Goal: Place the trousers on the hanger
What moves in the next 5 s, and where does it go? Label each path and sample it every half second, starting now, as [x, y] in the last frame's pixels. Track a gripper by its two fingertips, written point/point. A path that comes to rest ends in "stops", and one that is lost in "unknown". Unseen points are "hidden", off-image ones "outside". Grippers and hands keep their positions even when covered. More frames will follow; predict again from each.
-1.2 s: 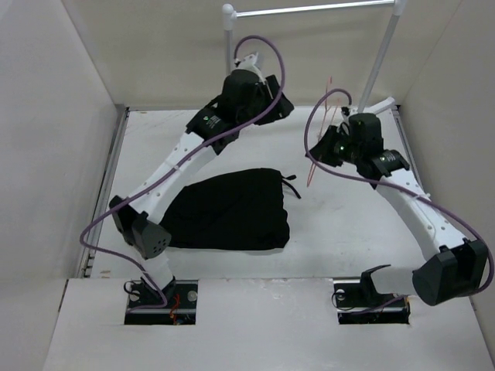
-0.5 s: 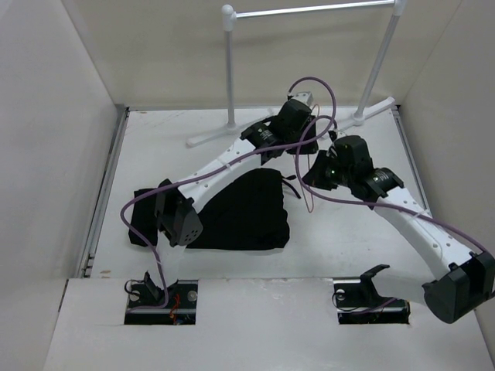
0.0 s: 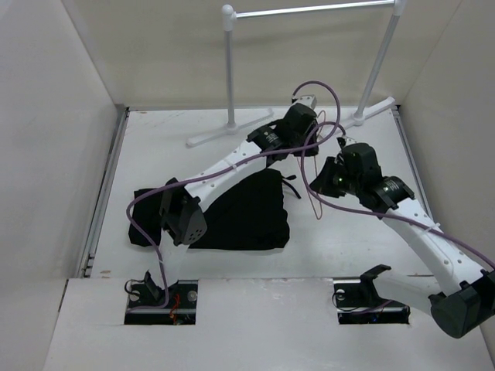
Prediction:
black trousers: [215, 211] [215, 211] [215, 211] [215, 211] [215, 211] [219, 211] [229, 209] [233, 201] [234, 177] [257, 172] [270, 175]
pink wire hanger: [317, 166] [316, 173] [302, 195] [291, 216] [287, 219] [271, 215] [241, 212] [230, 202] [235, 168] [253, 151] [266, 152]
robot's left gripper: [313, 149]/[318, 149] [317, 154]/[319, 154] [296, 171]/[298, 171] [279, 197]/[280, 197] [275, 201]/[277, 201] [254, 198]/[256, 197] [227, 196]/[229, 195] [218, 194]/[220, 193] [227, 147]/[229, 147] [256, 114]/[259, 114] [275, 129]/[277, 129]
robot's right gripper: [310, 186]/[310, 186] [312, 186]/[316, 187] [321, 183]/[321, 184] [288, 200]/[292, 202] [275, 209]/[286, 213] [281, 208]/[281, 208] [297, 200]/[297, 200] [300, 203]/[300, 203] [306, 181]/[317, 191] [285, 151]/[294, 149] [250, 162]/[253, 162]

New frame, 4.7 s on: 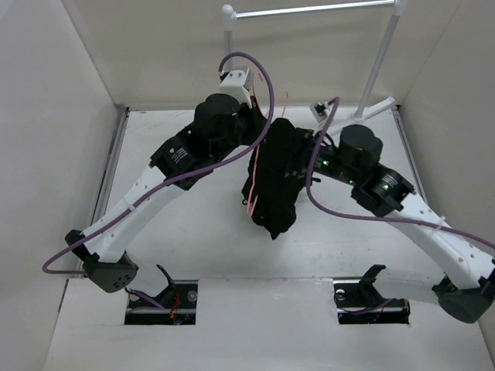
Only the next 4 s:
black trousers: [275, 176] [267, 175] [275, 163] [297, 119] [318, 92] [335, 92] [336, 93] stops
pink wire hanger: [265, 150] [266, 154] [274, 138] [298, 85] [323, 56] [339, 53] [344, 56] stops
robot's left gripper: [267, 121]/[269, 121] [272, 131]/[275, 132] [251, 106]/[277, 106] [193, 105]/[224, 98] [196, 150]/[224, 141] [206, 149]/[233, 139] [210, 150]/[236, 140] [215, 153]/[240, 142] [229, 160]/[255, 151]
robot's right gripper: [258, 158]/[268, 157] [251, 164]/[251, 164] [258, 149]/[258, 149] [276, 87]/[276, 87] [303, 54]/[303, 54] [328, 52]/[328, 52] [322, 59]/[325, 66] [329, 60]/[338, 79] [345, 116]/[357, 134]

